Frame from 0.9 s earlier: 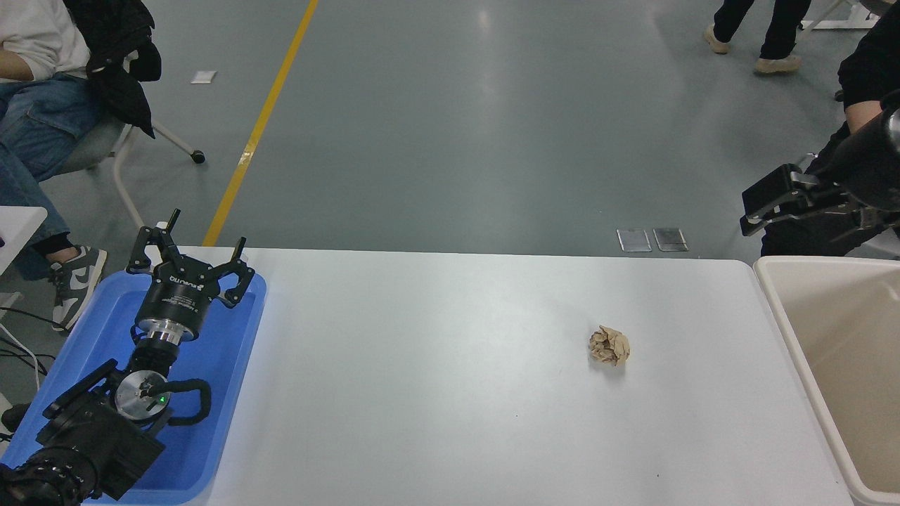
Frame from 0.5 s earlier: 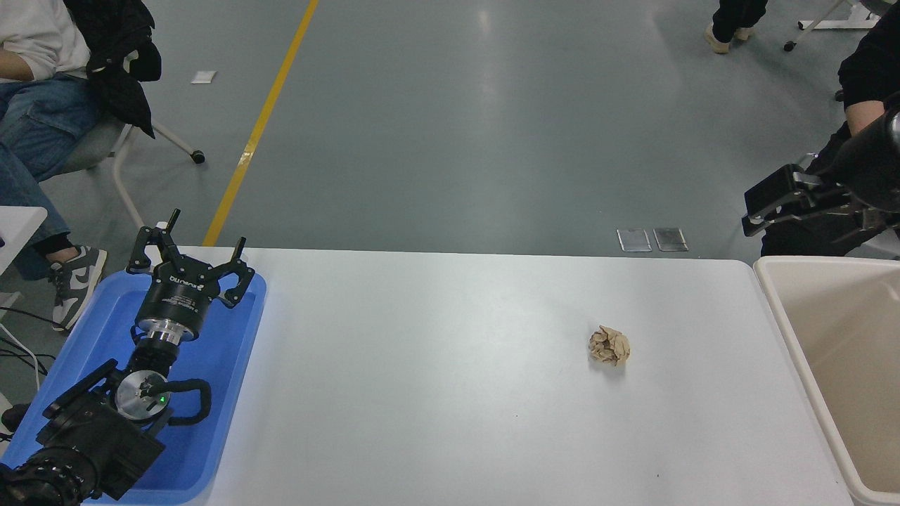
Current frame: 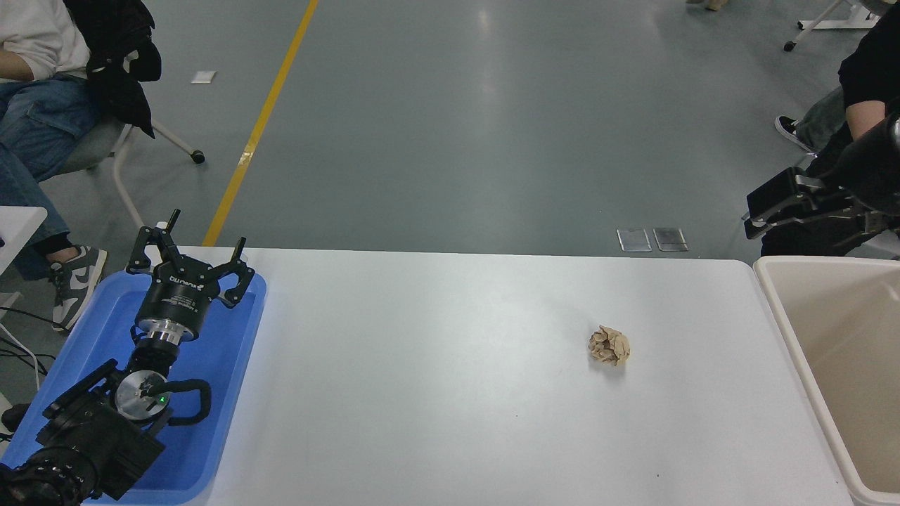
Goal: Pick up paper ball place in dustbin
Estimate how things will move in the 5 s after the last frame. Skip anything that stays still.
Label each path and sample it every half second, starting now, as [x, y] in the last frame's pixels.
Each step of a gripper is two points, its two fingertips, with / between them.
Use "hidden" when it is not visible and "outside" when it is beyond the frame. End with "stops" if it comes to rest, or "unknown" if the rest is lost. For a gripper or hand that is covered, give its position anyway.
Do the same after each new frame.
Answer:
crumpled brown paper ball: [609, 346] [609, 346] [609, 346] [609, 346] [609, 346] [609, 346] [609, 346] [609, 346] [606, 342] [630, 307] [694, 241]
robot's right gripper: [752, 234]/[830, 241] [749, 236]/[826, 243] [762, 220]/[839, 231] [765, 221]/[842, 232] [675, 247]/[740, 250] [598, 292]/[652, 295] [589, 319]/[640, 323] [592, 331]/[643, 335] [615, 342]/[615, 342] [629, 314]/[629, 314] [705, 246]/[705, 246]

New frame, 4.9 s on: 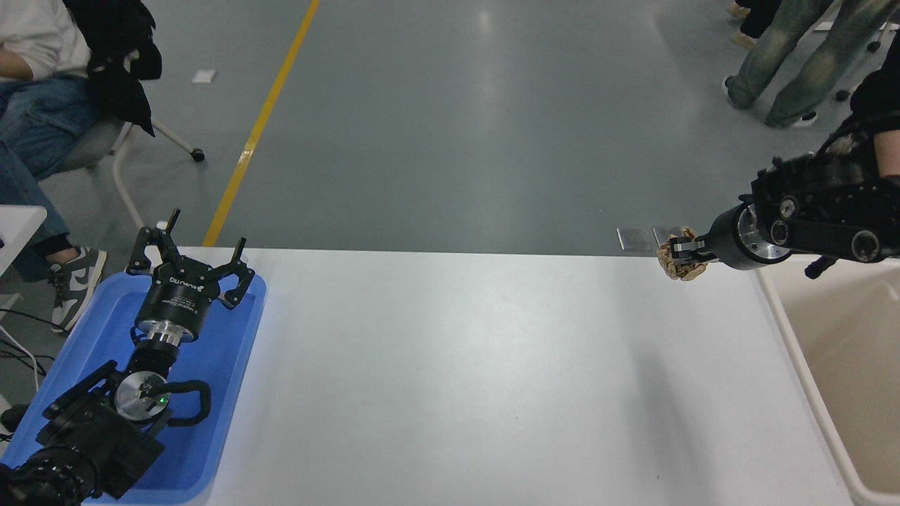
crumpled brown paper ball: [682, 254] [742, 189] [761, 170] [773, 174] hidden hidden hidden [877, 374] hidden hidden hidden
robot's right gripper: [690, 262]/[690, 262] [758, 186]/[758, 186] [774, 171]/[774, 171] [777, 177]/[777, 177] [898, 213]/[898, 213] outside outside outside [883, 306]/outside [759, 193]/[762, 244] [747, 124]/[700, 167]

